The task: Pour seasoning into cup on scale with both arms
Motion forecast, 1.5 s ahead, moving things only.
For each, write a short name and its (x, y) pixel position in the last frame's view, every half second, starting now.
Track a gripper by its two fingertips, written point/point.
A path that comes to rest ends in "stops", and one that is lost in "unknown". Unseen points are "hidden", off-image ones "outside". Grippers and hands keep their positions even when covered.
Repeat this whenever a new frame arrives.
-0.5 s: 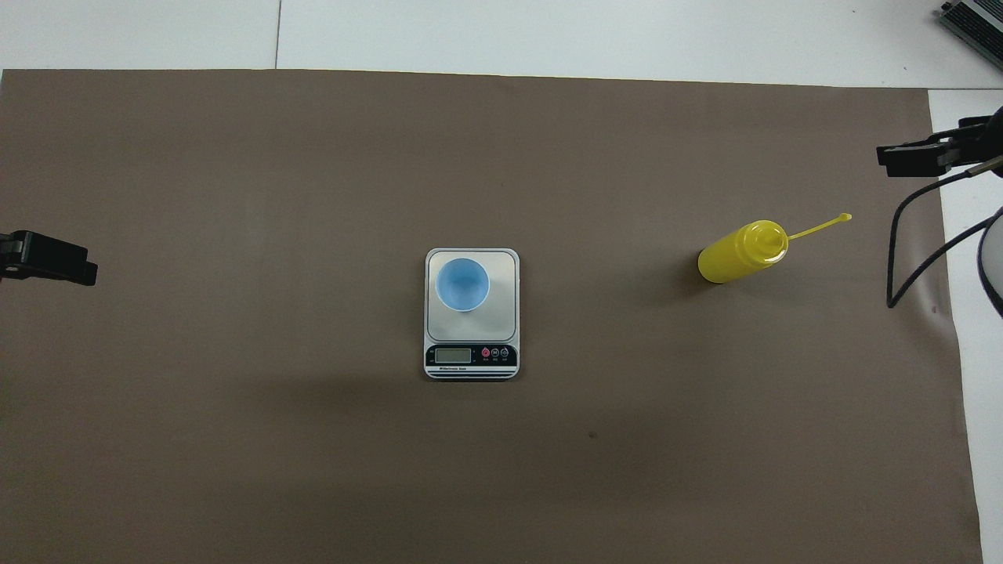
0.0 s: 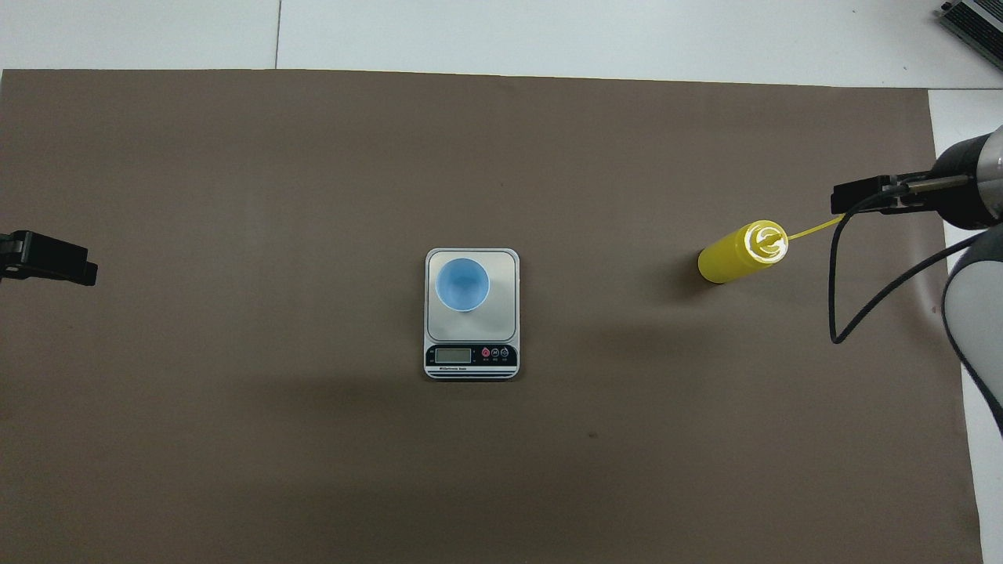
robot's right gripper: (923, 200)/(840, 204) (914, 257)/(828, 260) (911, 258)/(824, 254) (918, 253)/(832, 246)

